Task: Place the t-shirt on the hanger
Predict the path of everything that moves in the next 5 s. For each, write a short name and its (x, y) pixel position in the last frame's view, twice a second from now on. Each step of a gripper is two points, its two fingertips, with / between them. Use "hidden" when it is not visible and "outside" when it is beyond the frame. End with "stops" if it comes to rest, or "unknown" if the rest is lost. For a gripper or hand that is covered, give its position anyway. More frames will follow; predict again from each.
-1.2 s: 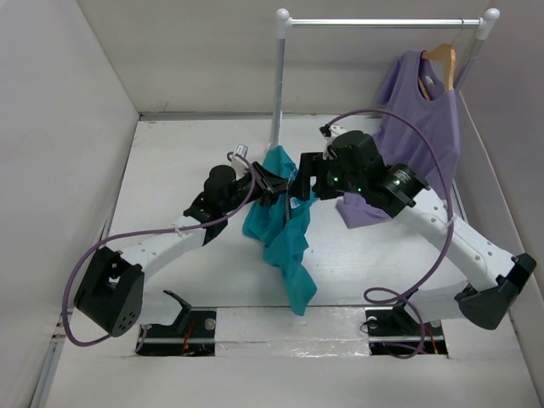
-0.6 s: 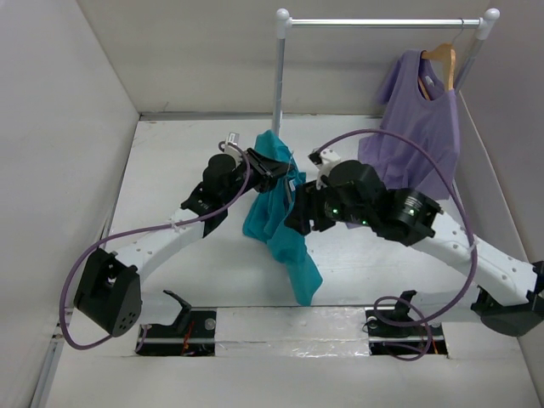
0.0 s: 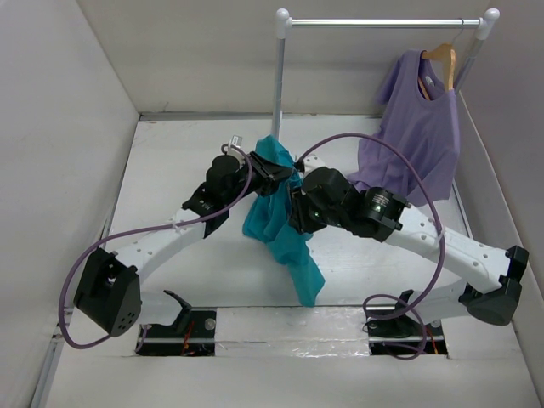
teal t-shirt: (281, 219) (290, 217) (291, 212) (291, 211) (295, 206) (305, 192) (310, 182) (315, 185) (335, 176) (353, 134) (368, 115)
grey-brown hanger with metal hook: (289, 189) (298, 187) (299, 187) (298, 186) (302, 178) (313, 159) (323, 147) (331, 143) (356, 109) (388, 57) (407, 44)
robot's left gripper: (293, 174)/(295, 170) (272, 149)/(286, 134) (222, 128)/(242, 113) (242, 128)/(248, 123) (230, 95)/(232, 93) (227, 89)/(229, 88) (220, 67)/(222, 65) (214, 68)/(224, 62) (236, 113)/(239, 113) (236, 163)/(249, 165) (240, 182)/(251, 185)
robot's right gripper: (291, 221)/(297, 218) (308, 214)/(308, 214) (309, 212)/(309, 212) (304, 213)/(304, 213) (304, 216)/(304, 216) (318, 200)/(318, 200) (348, 187)/(348, 187) (351, 184)/(351, 184) (376, 138)/(376, 138) (395, 76)/(395, 76) (409, 70)/(409, 70)

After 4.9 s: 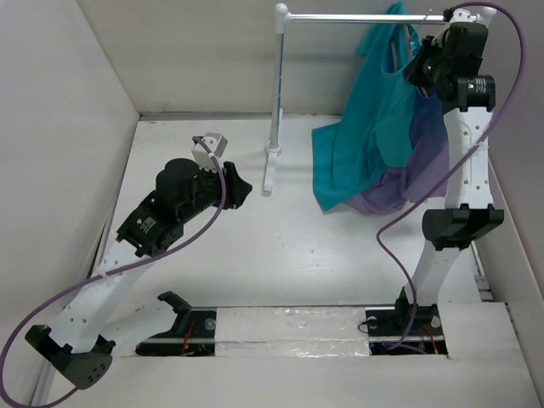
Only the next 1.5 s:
teal t-shirt: (366, 117) (373, 111) (378, 115) (379, 116)
grey-brown hanger with metal hook: (405, 45) (413, 44) (416, 53) (416, 55)
robot's left gripper: (239, 183)/(251, 186) (244, 181)/(255, 183) (237, 174)/(257, 176) (231, 135)/(258, 130)
robot's right gripper: (408, 69)/(408, 69) (411, 80)/(411, 80) (419, 76)/(447, 89) (406, 129)/(434, 128)

